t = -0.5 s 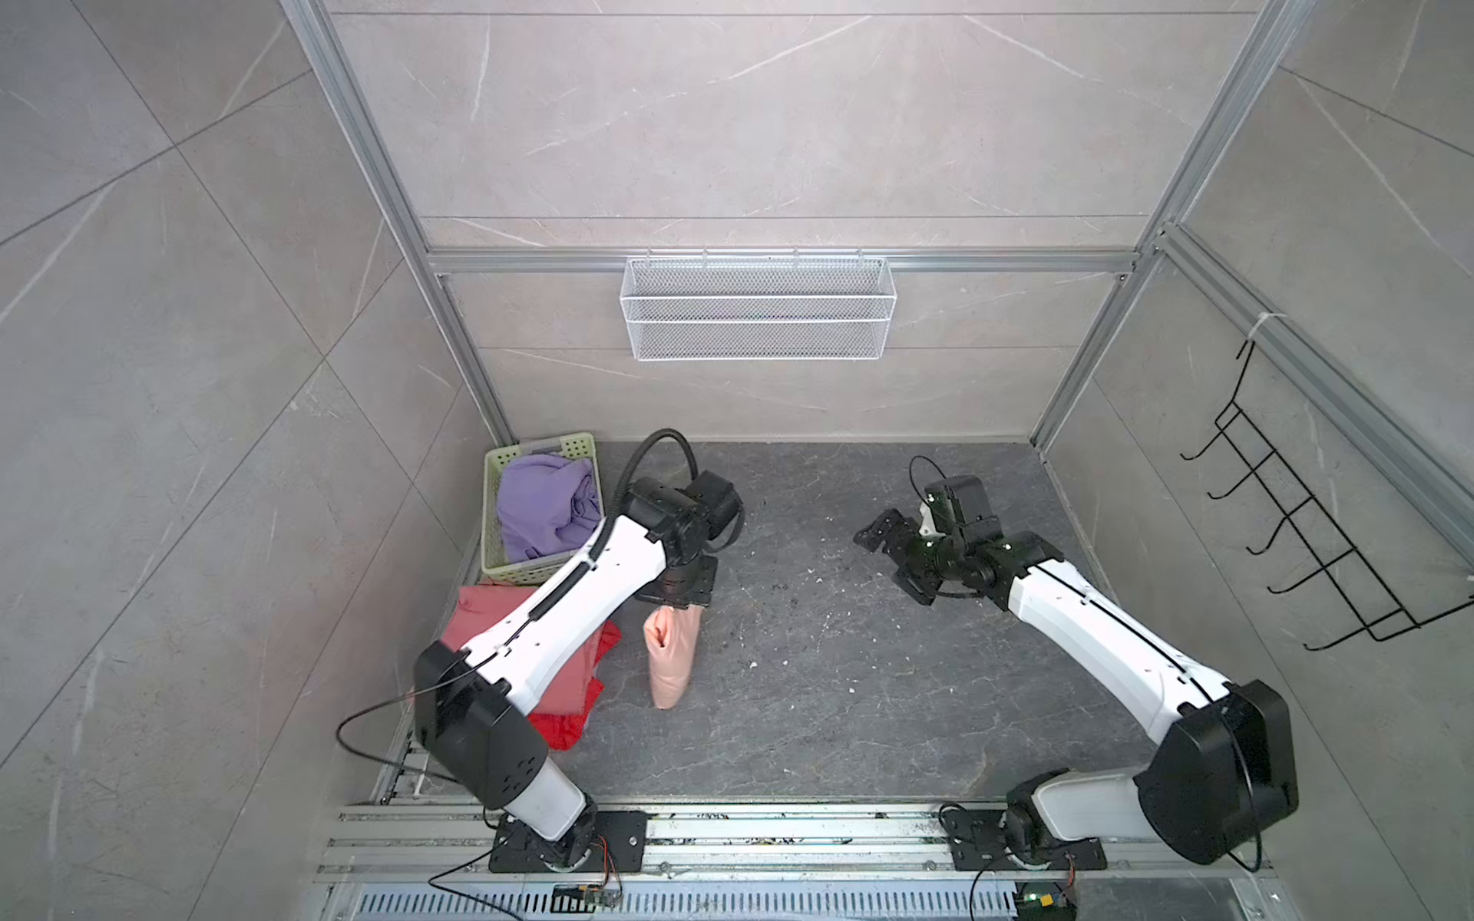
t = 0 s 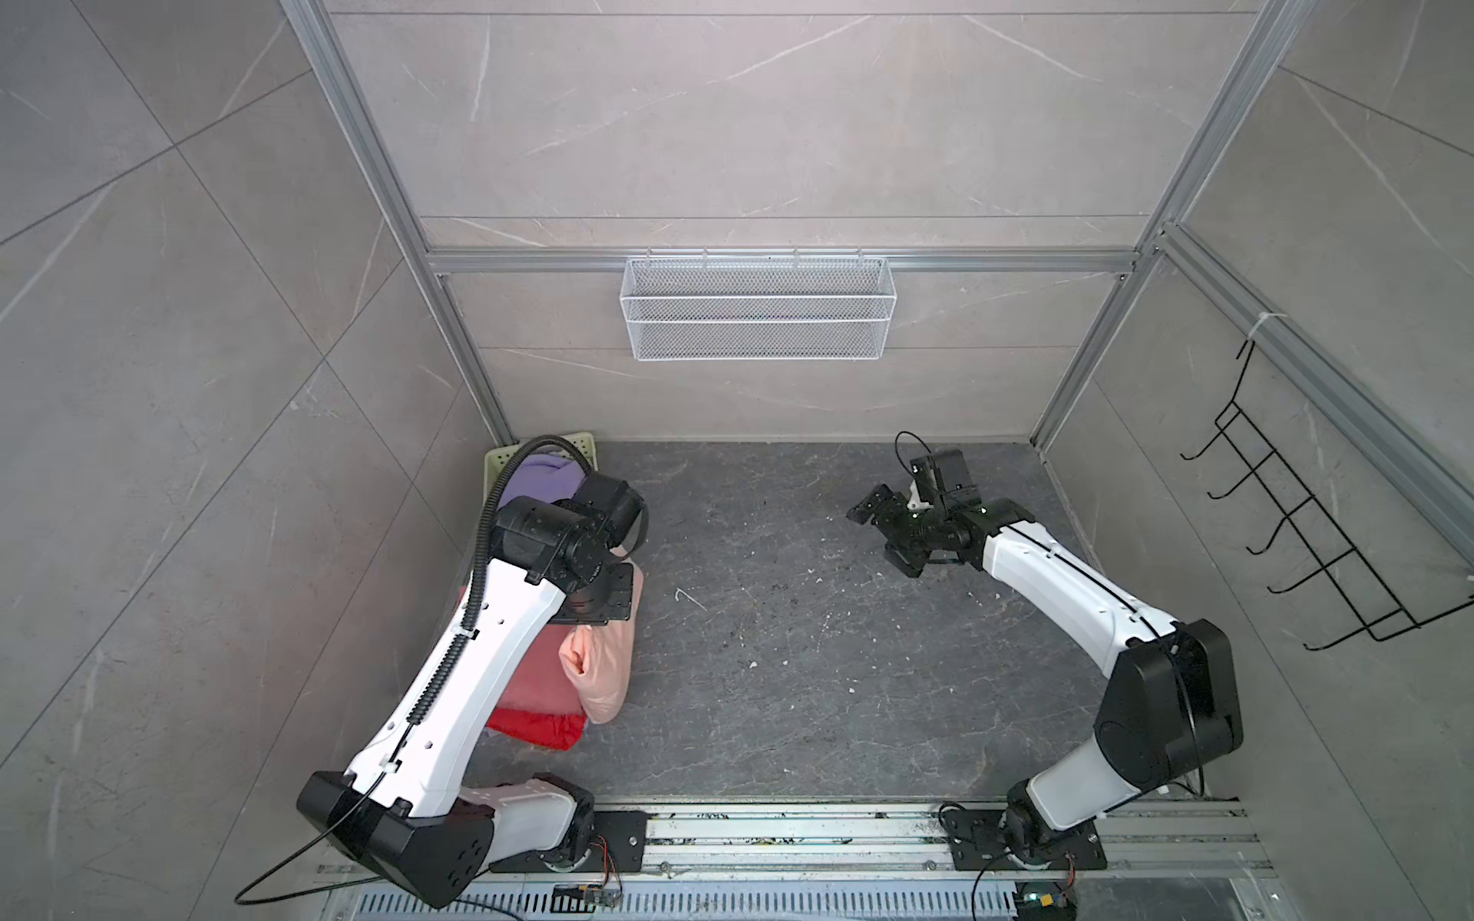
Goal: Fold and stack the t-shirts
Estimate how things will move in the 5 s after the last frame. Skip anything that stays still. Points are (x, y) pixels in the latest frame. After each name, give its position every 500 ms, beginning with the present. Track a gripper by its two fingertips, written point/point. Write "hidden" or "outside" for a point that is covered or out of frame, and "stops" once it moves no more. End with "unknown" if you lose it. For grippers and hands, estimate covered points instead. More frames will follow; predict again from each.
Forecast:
peach t-shirt: (599, 649) (583, 653) (567, 656) (540, 650) (523, 652) stops
robot's left gripper: (590, 609)/(594, 609) (567, 615)/(571, 615) (522, 625)/(525, 625) (487, 633)/(491, 633) (440, 643)/(491, 635) (428, 604)/(488, 565) (459, 633)/(493, 581) (465, 647)/(490, 594) (443, 537)/(488, 494) (532, 583)/(590, 572) (530, 597)/(585, 582)
robot's right gripper: (849, 515)/(883, 552) (853, 511)/(887, 548) (870, 507)/(903, 546) (872, 505)/(903, 544) (881, 501)/(911, 540) (889, 505)/(919, 545) (893, 511)/(924, 552) (902, 508)/(932, 548) (941, 471)/(986, 508) (1010, 480)/(1073, 512) (1024, 499)/(1090, 532)

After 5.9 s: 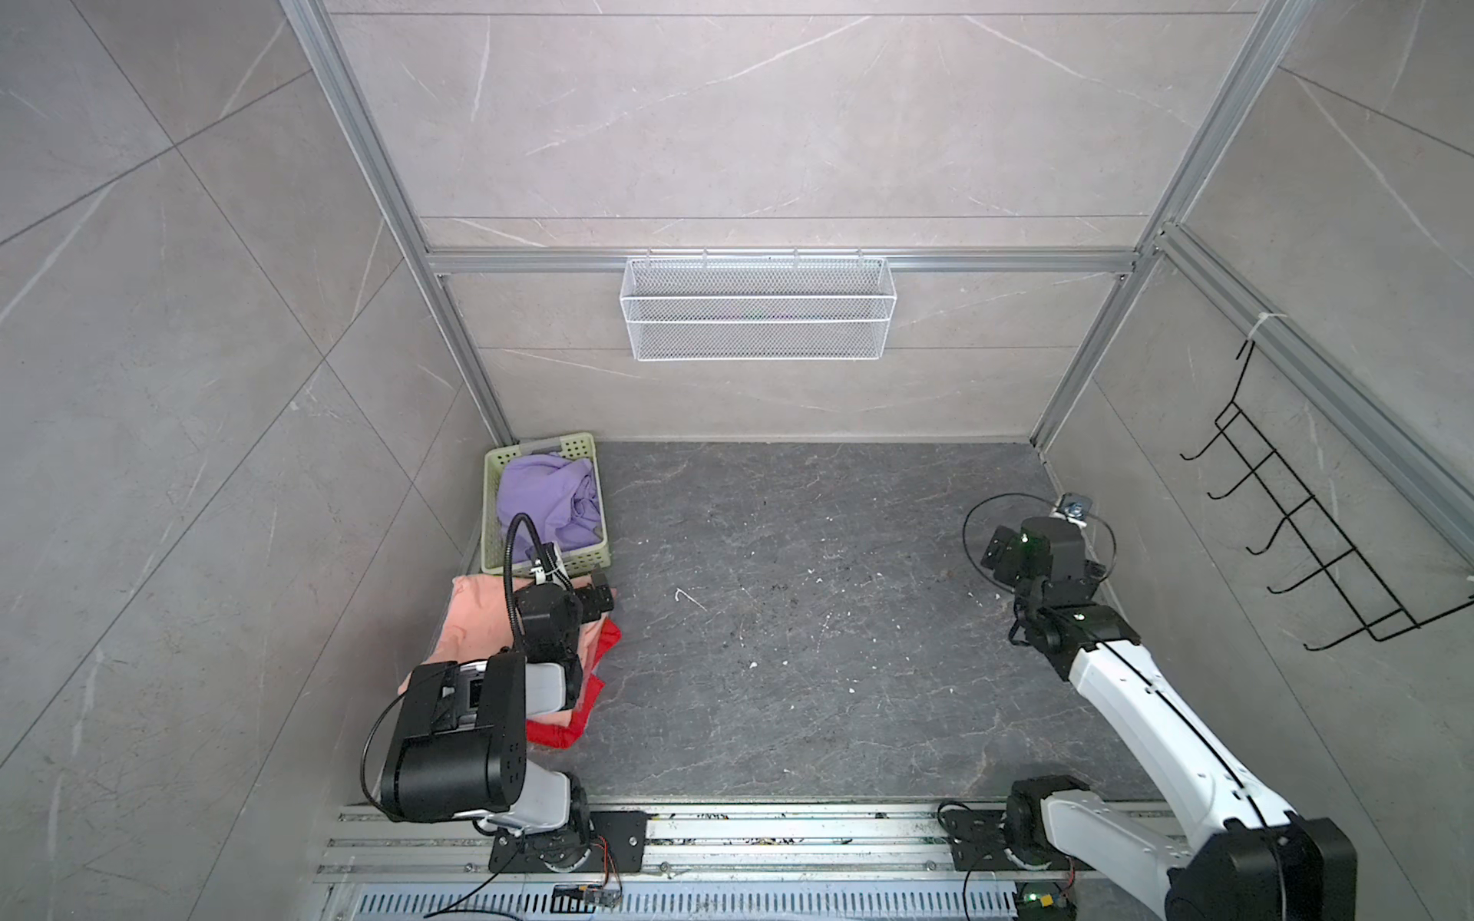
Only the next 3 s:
robot's right gripper: (1006, 535)/(1070, 560) (958, 572)/(1016, 585) (940, 569)/(995, 575) stops

